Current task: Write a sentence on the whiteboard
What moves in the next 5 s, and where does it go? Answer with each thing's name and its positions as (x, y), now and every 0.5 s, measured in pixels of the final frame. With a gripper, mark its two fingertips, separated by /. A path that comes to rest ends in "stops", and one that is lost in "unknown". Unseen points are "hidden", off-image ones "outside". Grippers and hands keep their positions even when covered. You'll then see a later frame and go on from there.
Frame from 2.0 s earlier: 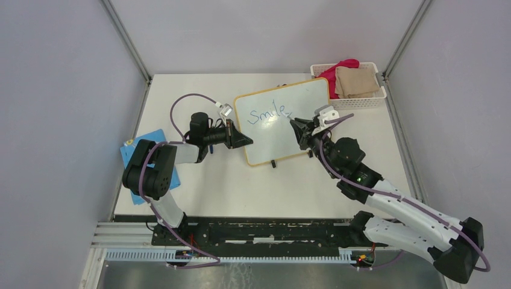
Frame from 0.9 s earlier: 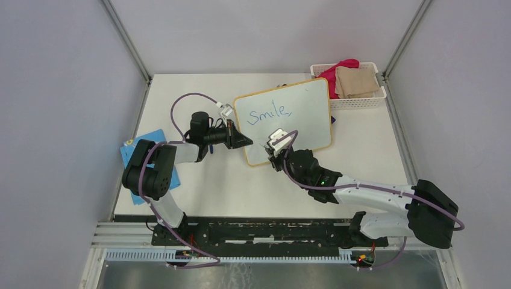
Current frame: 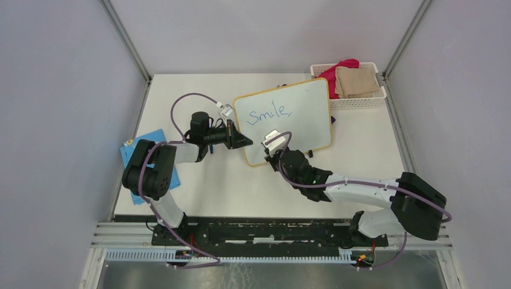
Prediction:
robot's right gripper: (268, 148)/(270, 147) (266, 146)/(267, 145) (263, 146)/(265, 145) (263, 150)/(265, 149) (268, 152)/(269, 151) (268, 157)/(269, 155) (259, 153)/(260, 152) (270, 145)/(272, 144) (273, 143)/(275, 142) (271, 143)/(273, 142) (273, 149)/(275, 148)

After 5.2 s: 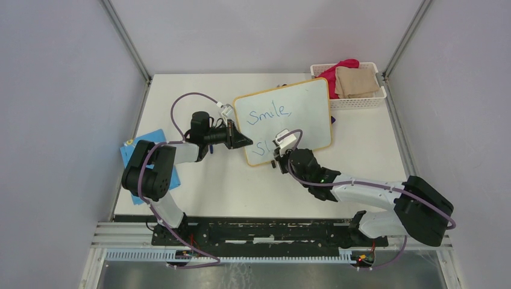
marker pen: (276, 149) (282, 149) (276, 148) (272, 146) (277, 144) (283, 144) (282, 143) (281, 144) (282, 146) (285, 145) (284, 142)
robot's right gripper: (276, 153)/(277, 152) (281, 150)/(283, 149) (272, 149)/(273, 148) (271, 149)/(273, 148) (276, 146)/(277, 145) (283, 145)/(284, 144) (282, 144)/(284, 143) (279, 146)/(281, 145) (282, 150)/(284, 149) (285, 148)/(287, 147) (284, 143)/(286, 142)

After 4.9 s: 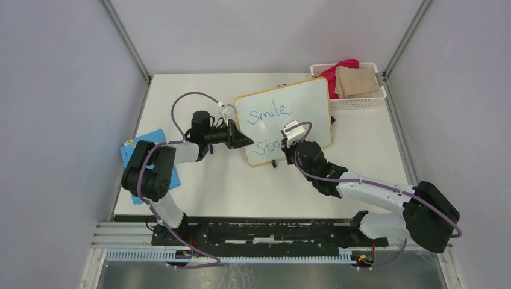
marker pen: (284, 141) (285, 144) (286, 143) (287, 142) (288, 141) (291, 144) (295, 144) (293, 139) (293, 140) (295, 146) (292, 149)
robot's right gripper: (284, 143)/(286, 142) (285, 145)/(286, 144) (289, 148)/(291, 147) (288, 141)/(290, 140) (288, 141)/(290, 140) (290, 145)/(292, 144) (294, 144)/(296, 143) (293, 137)/(294, 136) (293, 138)/(295, 137) (294, 146)/(296, 146) (291, 153)/(293, 152)

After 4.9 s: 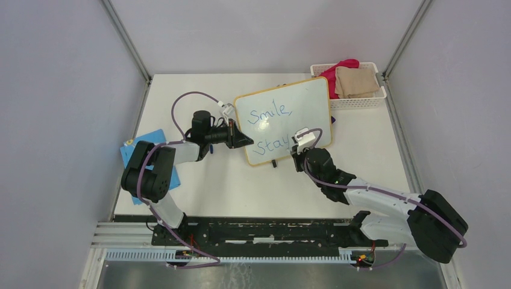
marker pen: (294, 148) (280, 150) (292, 144) (305, 137) (304, 134) (304, 134) (305, 142) (306, 149) (307, 140) (306, 135) (305, 135)
robot's right gripper: (292, 152)/(294, 151) (278, 156)/(280, 155) (304, 139)/(306, 139) (303, 135)/(305, 134) (301, 131)/(303, 131) (301, 132)/(303, 131) (303, 142)/(305, 142) (304, 149)/(306, 149) (306, 135)/(308, 135) stops

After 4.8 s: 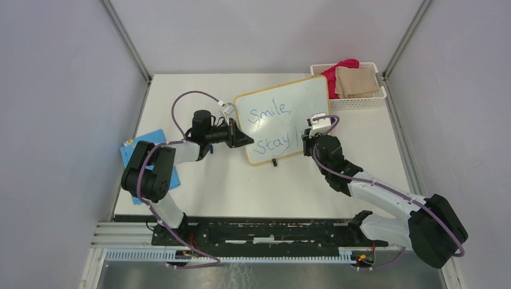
robot's right gripper: (304, 135)/(306, 135) (299, 137)/(301, 137) (305, 139)/(307, 139) (310, 137)/(312, 136) (307, 134)/(309, 134) (307, 136)/(309, 135) (310, 144)/(312, 144) (310, 134)/(312, 133) (310, 135)/(312, 134) stops

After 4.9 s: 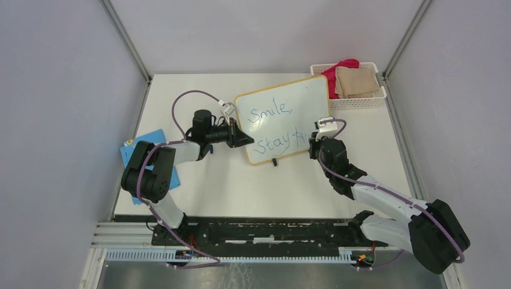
marker pen: (312, 138) (314, 134) (315, 134) (317, 138) (321, 128) (323, 122) (324, 128) (325, 136) (324, 132) (323, 130) (322, 135)
robot's right gripper: (311, 139)/(313, 138) (312, 134)/(314, 134) (315, 134)/(317, 134) (316, 139)/(318, 139) (322, 128)/(324, 127) (322, 122)/(324, 122) (323, 128)/(325, 128) (324, 139)/(326, 139) (324, 132)/(326, 132) (321, 131)/(323, 131) (320, 139)/(322, 139)

